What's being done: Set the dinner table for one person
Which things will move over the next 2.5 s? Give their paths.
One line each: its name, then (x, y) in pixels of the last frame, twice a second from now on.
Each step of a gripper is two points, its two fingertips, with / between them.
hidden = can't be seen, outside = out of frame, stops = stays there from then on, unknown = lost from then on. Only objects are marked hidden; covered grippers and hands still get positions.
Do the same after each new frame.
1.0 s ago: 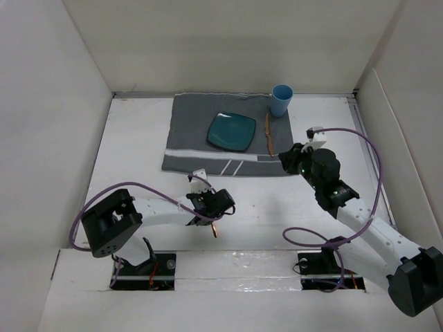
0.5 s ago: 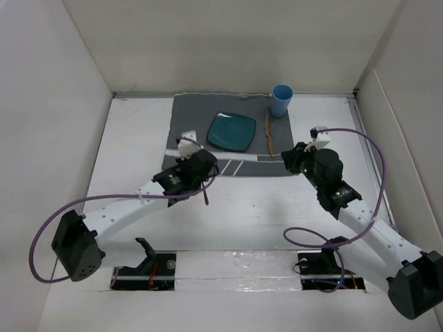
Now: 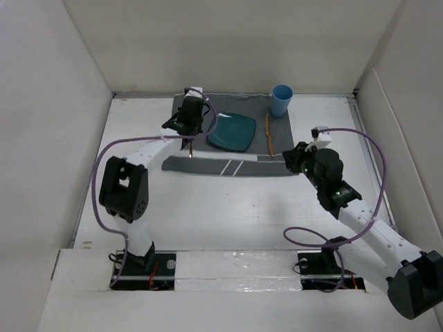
robot's left gripper: (191, 124)/(193, 124) (193, 126)/(195, 126) (193, 131)/(195, 131) (195, 125)/(197, 126) (192, 128)/(197, 129) (180, 105)/(201, 105)

